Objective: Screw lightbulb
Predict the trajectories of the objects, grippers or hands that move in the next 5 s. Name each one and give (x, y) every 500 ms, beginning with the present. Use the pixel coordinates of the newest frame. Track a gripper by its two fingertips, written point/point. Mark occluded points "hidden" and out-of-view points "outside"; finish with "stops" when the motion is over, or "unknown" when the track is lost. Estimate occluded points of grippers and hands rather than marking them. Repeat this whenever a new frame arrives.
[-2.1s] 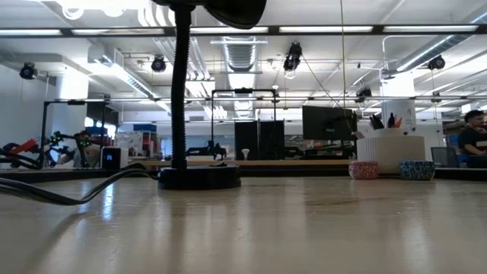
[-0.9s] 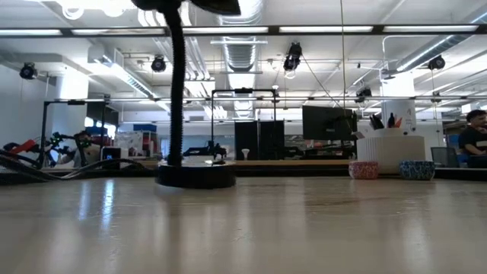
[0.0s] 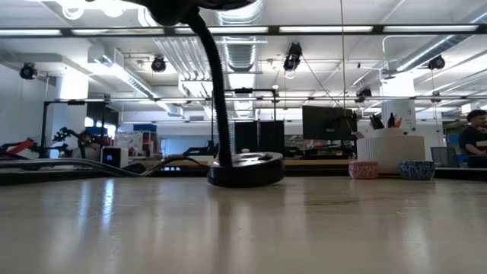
black gooseneck desk lamp: (227, 81) (240, 84) (252, 81) (253, 81) (253, 80) (253, 81) (255, 80) (252, 81) (252, 80) (267, 75) (263, 79)
robot's left gripper: (195, 2)/(177, 14) (210, 0)/(194, 15) outside/(204, 7) outside/(205, 4) outside/(207, 4) outside/(209, 3) outside/(205, 6) (211, 2)/(202, 11) outside outside (210, 0)/outside

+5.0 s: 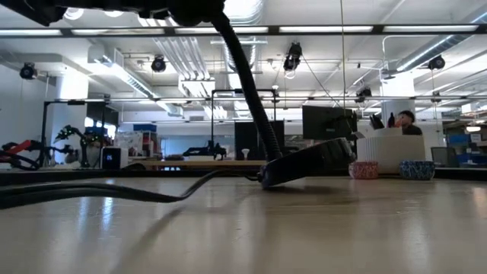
black gooseneck desk lamp: (263, 79) (258, 80) (254, 80) (251, 81) (248, 84) (246, 86) (243, 88) stops
robot's left gripper: (210, 0)/outside (213, 4)/(212, 3) (211, 7)/(210, 6) outside/(201, 3) (214, 17)/(206, 23) (216, 18)/(206, 24) (216, 18)/(206, 24) (216, 19)/(206, 25) (216, 19)/(206, 26) (215, 26)/(206, 31) (213, 36)/(209, 35)
robot's right gripper: outside outside outside outside (243, 7)/outside outside (238, 2)/(256, 16) outside/(245, 9) (234, 1)/(243, 10) (236, 2)/(245, 8) (236, 5)/(245, 11)

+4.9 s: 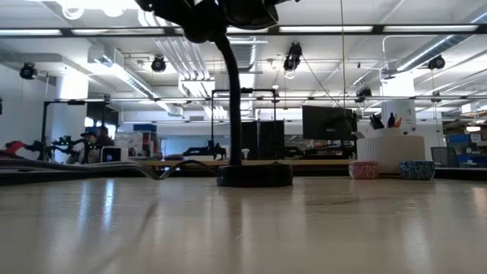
black gooseneck desk lamp: (240, 89) (244, 89) (248, 89) stops
robot's left gripper: (213, 34)/(208, 34) (216, 36)/(213, 39) (212, 41)/(207, 47) (224, 31)/(215, 48) (231, 20)/(224, 39) (232, 30)/(224, 48) (232, 30)/(224, 50) (233, 30)/(224, 49) (231, 33)/(223, 50) (231, 34)/(222, 51) (227, 33)/(218, 50)
robot's right gripper: (236, 5)/(245, 11) (237, 7)/(247, 14) outside/(249, 7) outside outside/(263, 7) (235, 7)/(252, 21) (236, 14)/(251, 27) (235, 14)/(251, 27) (238, 6)/(252, 18) outside/(257, 8) outside/(261, 2)

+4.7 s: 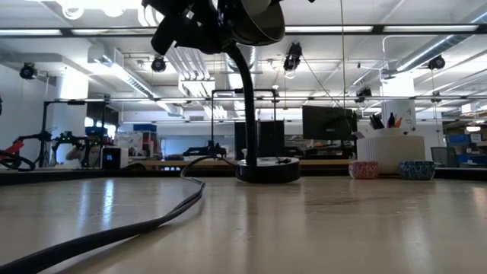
robot's left gripper: (230, 34)/(221, 51) (226, 33)/(217, 50) (224, 35)/(217, 51) (224, 36)/(217, 52) (225, 32)/(217, 47) (228, 36)/(219, 47) (228, 38)/(219, 48) (228, 38)/(219, 48) (228, 37)/(221, 49) (229, 35)/(223, 47) (230, 32)/(226, 42)
robot's right gripper: outside/(257, 6) outside outside outside outside outside outside outside outside outside outside/(245, 1)

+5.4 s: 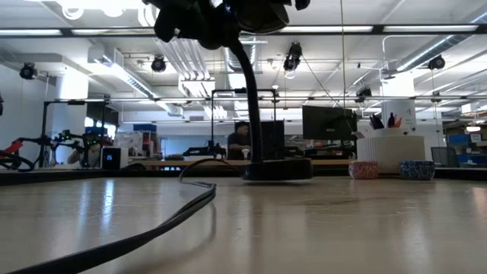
black gooseneck desk lamp: (257, 87) (260, 77) (257, 74) (251, 72) (251, 72) (252, 73) (254, 75) (256, 78) (257, 79) (260, 79) (260, 81)
robot's left gripper: (232, 25)/(227, 35) (233, 16)/(232, 26) (233, 12)/(233, 22) (234, 8)/(234, 18) (233, 10)/(233, 19) (234, 9)/(234, 16) (237, 5)/(235, 7) (238, 9)/(235, 11) (238, 11)/(234, 13) (237, 13)/(232, 16) (236, 18)/(231, 20)
robot's right gripper: outside/(246, 4) outside/(251, 8) outside/(255, 18) outside/(253, 20) outside/(256, 18) outside/(269, 12) outside outside outside outside outside

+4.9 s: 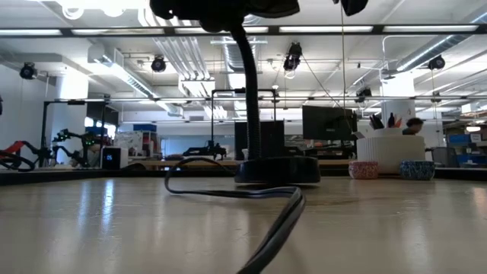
black gooseneck desk lamp: (260, 81) (260, 84) (259, 84) (257, 84) (254, 75) (244, 75) (243, 79) (243, 84) (244, 88) stops
robot's left gripper: (236, 17)/(232, 19) (236, 19)/(231, 21) (235, 19)/(230, 23) (238, 13)/(233, 17) outside outside outside (228, 10)/(225, 17) (227, 21)/(222, 32) (219, 29)/(217, 47) (216, 32)/(217, 48)
robot's right gripper: outside (276, 3)/outside outside outside outside outside outside/(267, 2) outside outside (282, 29)/(295, 31) (241, 24)/(252, 26)

